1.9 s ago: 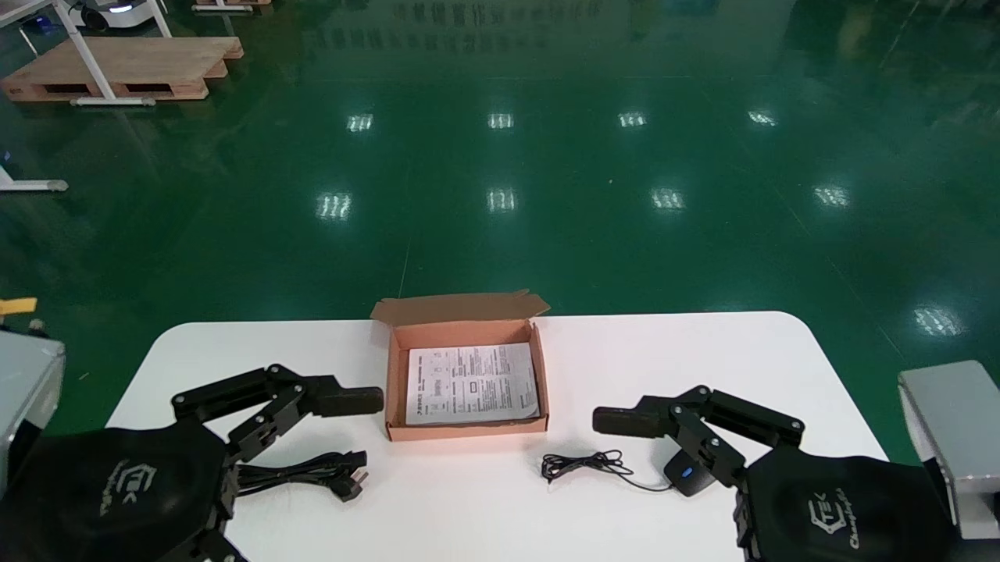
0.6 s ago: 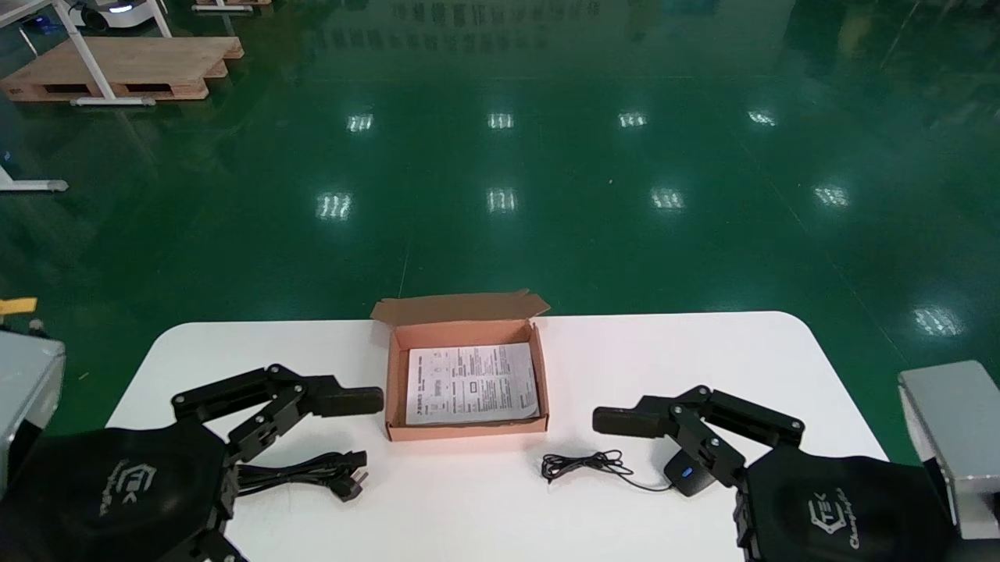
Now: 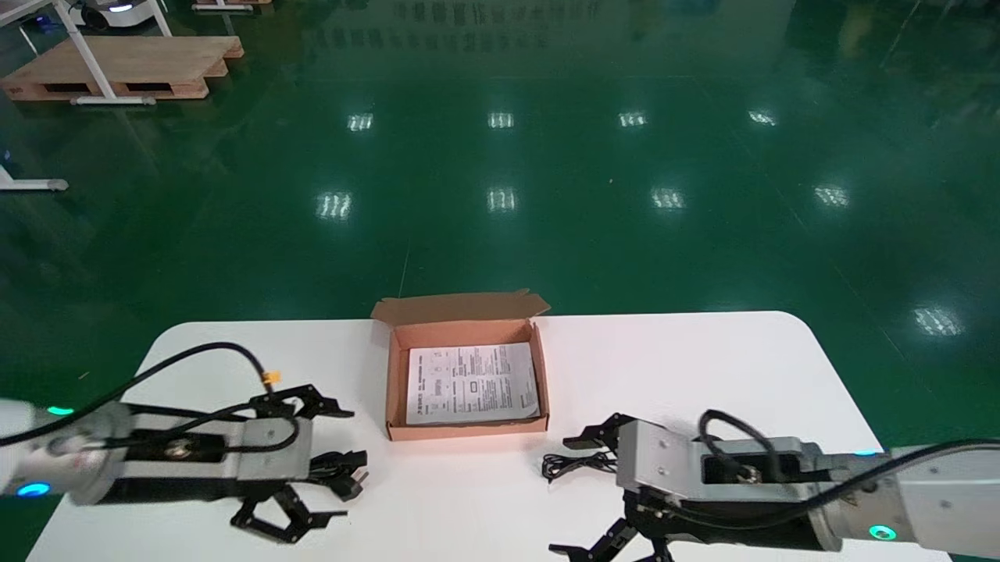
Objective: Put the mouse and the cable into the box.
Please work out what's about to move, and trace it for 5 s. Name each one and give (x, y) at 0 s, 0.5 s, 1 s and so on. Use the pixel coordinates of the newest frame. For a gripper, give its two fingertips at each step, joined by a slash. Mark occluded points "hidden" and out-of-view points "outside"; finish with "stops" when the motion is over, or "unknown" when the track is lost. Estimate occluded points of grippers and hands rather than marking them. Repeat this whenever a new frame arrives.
black power cable: (300, 475) (300, 475) (300, 475) (300, 475) (300, 475) (300, 475) (302, 471) (303, 468) (304, 440) (339, 326) (471, 308)
black wired mouse: (697, 465) (697, 465) (697, 465) (697, 465) (697, 465) (697, 465) (697, 465) (697, 465) (707, 456) (739, 361) (718, 165)
robot's left gripper: (325, 526)/(337, 446) (312, 504)/(324, 435) (293, 498)/(304, 437) (291, 497)/(303, 437) (291, 497)/(303, 437) (292, 496)/(303, 437) (296, 489)/(304, 445) (301, 476)/(305, 457) (297, 456)/(298, 450) (363, 339)/(362, 333) (458, 314)/(457, 309)
robot's right gripper: (567, 552)/(576, 467) outside/(580, 482) outside/(583, 495) (574, 523)/(581, 459) (585, 495)/(591, 438) (585, 493)/(592, 438) (583, 487)/(588, 446) (582, 474)/(584, 458) (600, 454)/(600, 448) (706, 250)/(708, 245) (739, 133)/(742, 128)

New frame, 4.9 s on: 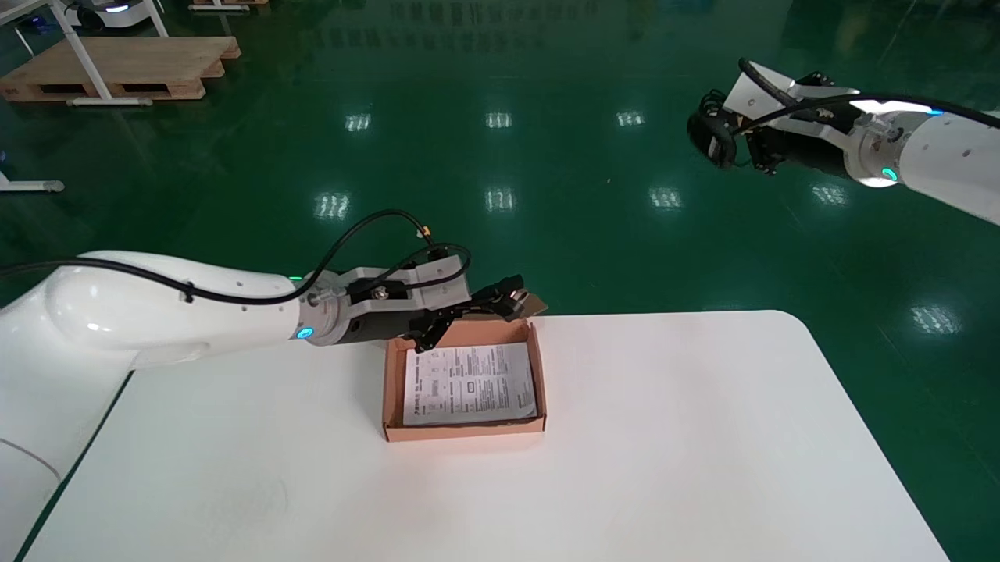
black power cable: (469, 301) (478, 334) (478, 360) (478, 381) stops
black wired mouse: (712, 139) (742, 269) (726, 256) (712, 251) (712, 275) hidden (431, 418) (450, 373) (448, 402) (460, 406) (461, 404)
robot's left gripper: (454, 314)/(453, 309) (466, 335)/(465, 330) (478, 355)/(479, 350) (467, 346)/(467, 336) (343, 261)/(331, 235) (317, 257)/(295, 214) (317, 260)/(292, 211) (317, 260)/(292, 211) (317, 260)/(292, 211) (319, 266)/(294, 217) (352, 315)/(320, 273)
robot's right gripper: (737, 137)/(740, 132) (737, 136)/(740, 131) (736, 138)/(739, 132) (730, 141)/(734, 136) (684, 168)/(686, 163) (535, 228)/(535, 222) (423, 295)/(423, 289) (407, 327)/(406, 321) (444, 347)/(443, 342) (454, 359)/(453, 349) (458, 407)/(464, 374)

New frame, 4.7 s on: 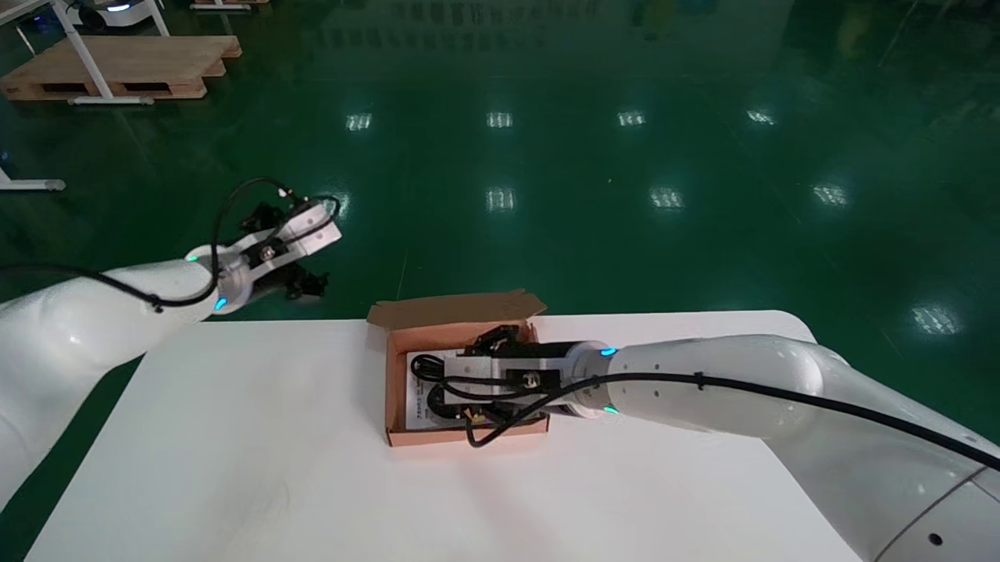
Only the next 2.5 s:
robot's left gripper: (328, 282)/(300, 236) (368, 331)/(335, 290) (400, 354)/(366, 311) (405, 403)/(380, 334) outside/(362, 428) outside/(360, 434)
robot's right gripper: (455, 375)/(455, 358) (461, 425)/(473, 381) (483, 456)/(507, 387) (535, 499)/(558, 402) outside/(613, 443) outside/(614, 444)

